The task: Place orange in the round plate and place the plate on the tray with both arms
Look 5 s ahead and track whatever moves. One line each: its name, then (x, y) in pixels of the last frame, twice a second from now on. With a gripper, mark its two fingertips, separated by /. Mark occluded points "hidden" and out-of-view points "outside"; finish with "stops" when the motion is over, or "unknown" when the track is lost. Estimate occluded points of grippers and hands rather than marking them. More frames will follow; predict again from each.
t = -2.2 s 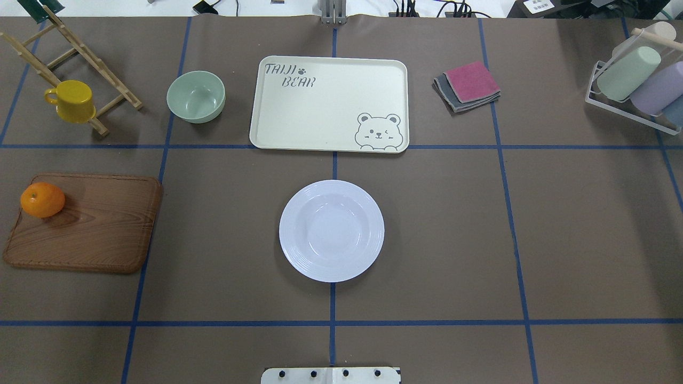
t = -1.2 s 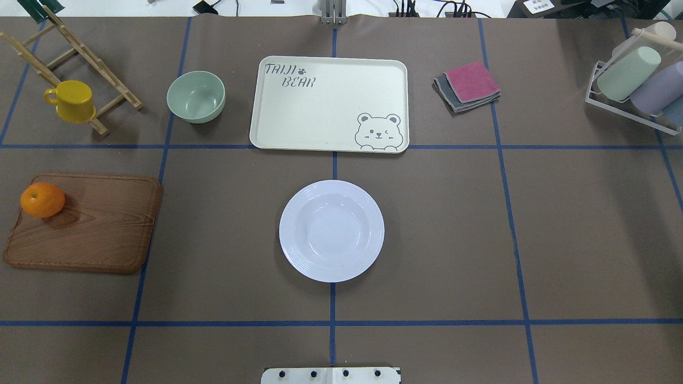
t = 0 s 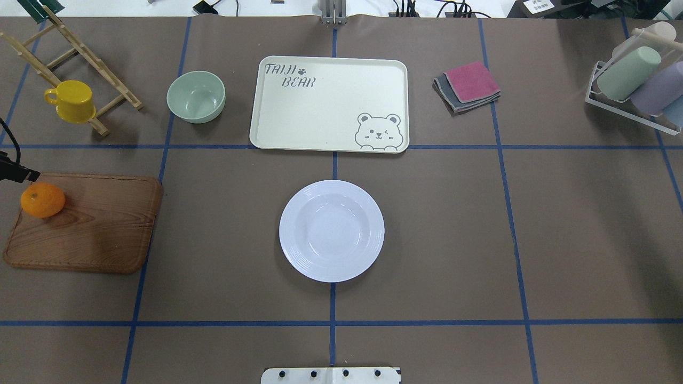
orange: (43, 199) (43, 199) (43, 199) (43, 199) (52, 195) (105, 161) (206, 171) (316, 199) (330, 217) stops
robot's left gripper: (5, 158)/(35, 177) (19, 169)/(49, 186) (30, 182)/(60, 198) (31, 194)/(61, 210) (41, 194)/(65, 207) (88, 159)/(117, 168) (212, 164)/(245, 168) (301, 200)/(335, 200) (318, 219)/(350, 219) (314, 221)/(355, 224) (252, 194)/(296, 205)

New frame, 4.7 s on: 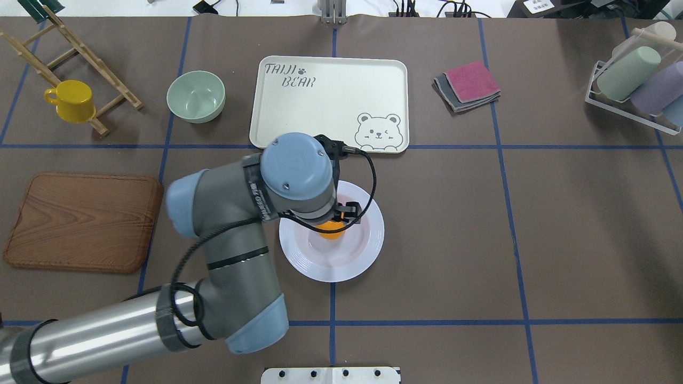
orange: (331, 221) (331, 221) (331, 221) (331, 221) (331, 221) (331, 221) (331, 221) (331, 221) (331, 221) (327, 217) (321, 203)
round white plate: (332, 230) (332, 230) (332, 230) (332, 230) (332, 230) (332, 230) (332, 230) (332, 230) (332, 230) (328, 226) (323, 212)
robot's left gripper: (302, 215)/(345, 221) (191, 170)/(235, 187) (21, 115)/(61, 142) outside outside outside stops
robot's right gripper: outside outside (640, 145)/(673, 139) (554, 145)/(591, 147) (478, 168)/(514, 182) (411, 218)/(444, 239) (366, 238)/(395, 261) (357, 240)/(384, 261) (354, 241)/(376, 257) (355, 239)/(367, 248) (358, 231)/(365, 237)

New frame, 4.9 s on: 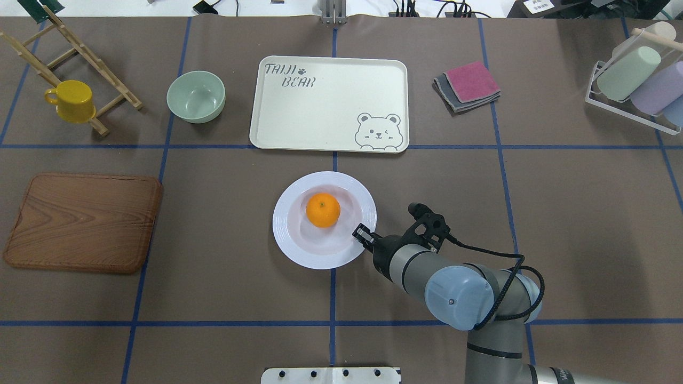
orange: (323, 210) (313, 184) (303, 158) (293, 132) (310, 86) (325, 80) stops
round white plate: (324, 220) (318, 194) (311, 167) (305, 141) (317, 94) (329, 89) stops
robot's right gripper: (358, 234)/(365, 240) (355, 220)/(360, 224) (351, 199)/(352, 201) (337, 153)/(338, 155) (342, 103)/(342, 105) (349, 99)/(353, 107) (354, 117)/(381, 138) (413, 98)/(454, 108) (544, 95)/(585, 88) (681, 135)/outside outside

